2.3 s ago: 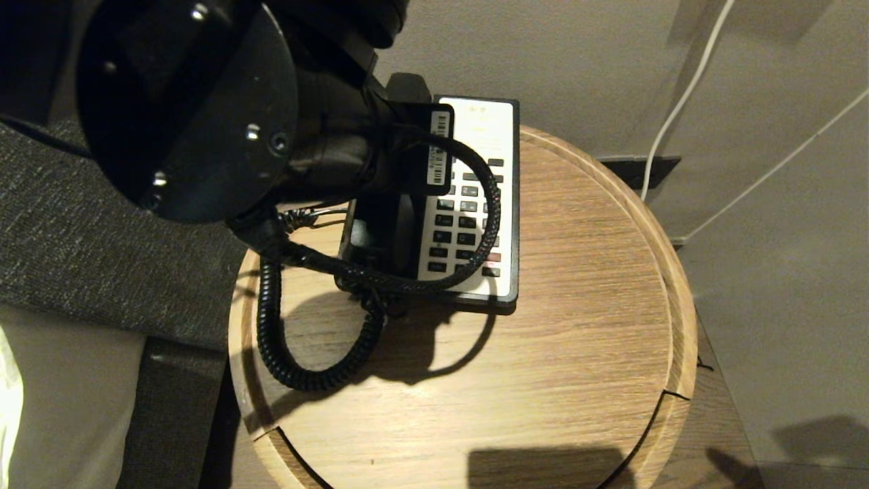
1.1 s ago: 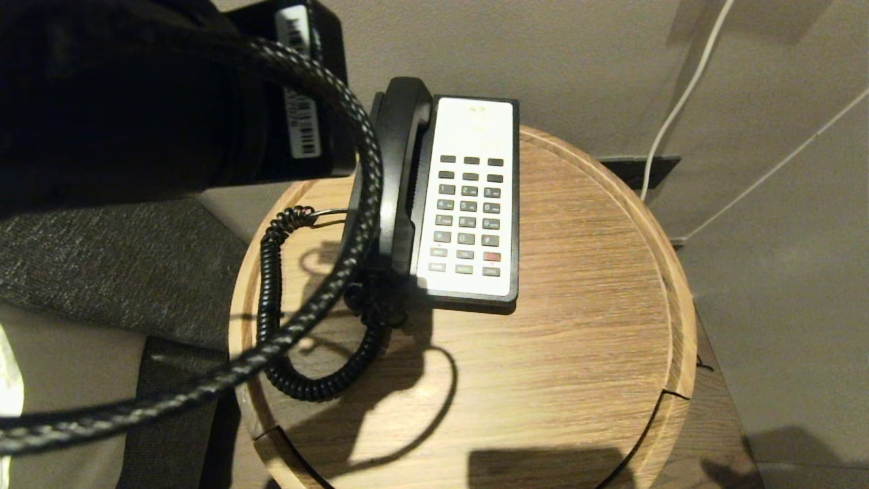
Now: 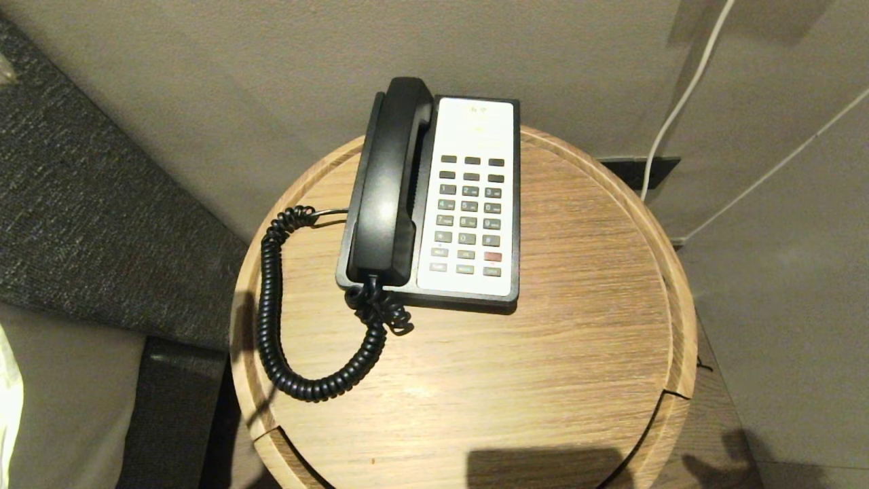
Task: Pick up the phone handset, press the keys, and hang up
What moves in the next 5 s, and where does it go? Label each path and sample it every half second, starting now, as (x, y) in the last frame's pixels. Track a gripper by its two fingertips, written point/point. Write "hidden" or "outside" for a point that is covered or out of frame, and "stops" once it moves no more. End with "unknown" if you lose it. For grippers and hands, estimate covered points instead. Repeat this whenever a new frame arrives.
robot's left gripper: (4, 85)/(8, 82) (15, 86)/(19, 82) (5, 66)/(8, 62) outside outside outside outside outside outside outside outside
robot's right gripper: outside (821, 269)/(822, 269) (591, 245)/(592, 245) (532, 264)/(534, 263) (506, 268)/(509, 268) (497, 268)/(499, 268) (498, 279)/(500, 279) (524, 261)/(526, 261) (690, 208)/(692, 208) outside outside

